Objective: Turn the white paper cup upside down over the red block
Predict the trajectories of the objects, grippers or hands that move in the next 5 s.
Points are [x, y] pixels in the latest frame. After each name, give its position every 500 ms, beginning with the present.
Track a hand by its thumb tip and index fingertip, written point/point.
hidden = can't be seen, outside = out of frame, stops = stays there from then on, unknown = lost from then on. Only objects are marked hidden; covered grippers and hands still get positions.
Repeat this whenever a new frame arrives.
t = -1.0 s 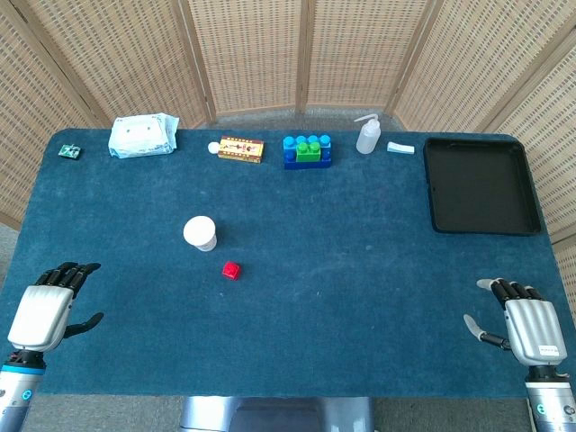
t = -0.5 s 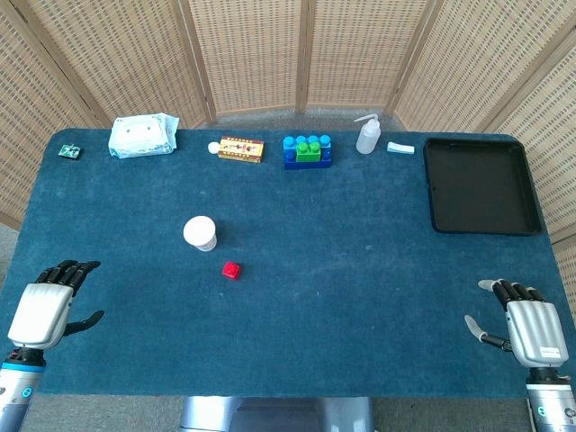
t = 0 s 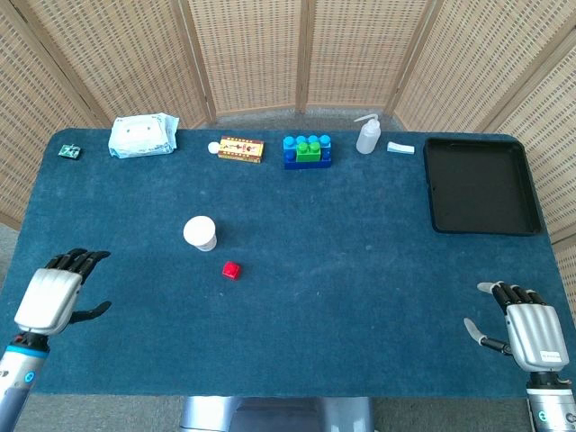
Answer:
white paper cup: [201, 233] [201, 233] [201, 233] [201, 233] [201, 233] [200, 233] [195, 241] [180, 255] [174, 264] [176, 260] [176, 259]
left robot hand: [111, 302]/[110, 254] [145, 273]/[152, 227] [183, 254]/[194, 213] [202, 247]/[213, 211] [205, 246]/[213, 217] [206, 244]/[209, 220] [200, 248]/[201, 222] [181, 260]/[185, 222] [176, 263]/[182, 220] [183, 275]/[193, 240] [183, 279]/[195, 247]
right robot hand: [464, 319]/[478, 286] [467, 320]/[481, 287] [475, 320]/[490, 287] [483, 319]/[499, 287] [488, 319]/[506, 288] [489, 317]/[506, 288] [488, 316]/[506, 287] [485, 315]/[503, 286] [485, 316]/[502, 287] [489, 318]/[507, 288] [494, 320]/[512, 290]

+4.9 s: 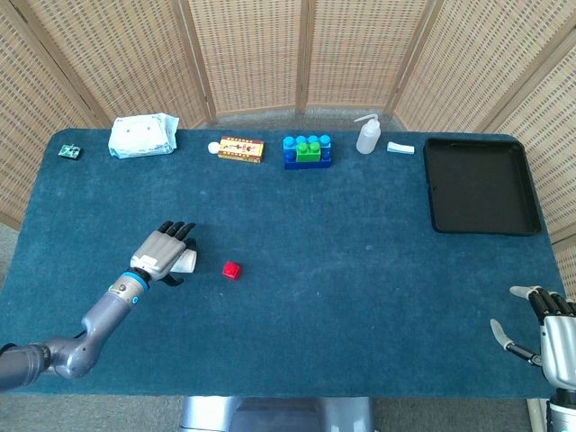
white paper cup: [176, 259] [176, 258] [176, 257] [188, 247] [206, 250] [224, 254] [238, 263] [234, 270] stops
left robot hand: [183, 280]/[194, 247] [186, 274]/[195, 247] [183, 273]/[195, 247] [195, 262]/[201, 236] [212, 259]/[215, 232] [231, 260]/[232, 233] [244, 267]/[244, 240] [239, 274]/[243, 243] [218, 269]/[225, 227] [172, 277]/[175, 226] [126, 295]/[121, 241]
right robot hand: [492, 320]/[510, 290] [499, 320]/[517, 292] [500, 320]/[519, 292] [493, 318]/[511, 290] [493, 318]/[510, 290] [495, 318]/[513, 291] [502, 320]/[521, 293] [505, 321]/[524, 294] [500, 319]/[518, 292] [488, 317]/[504, 291] [477, 317]/[492, 291]

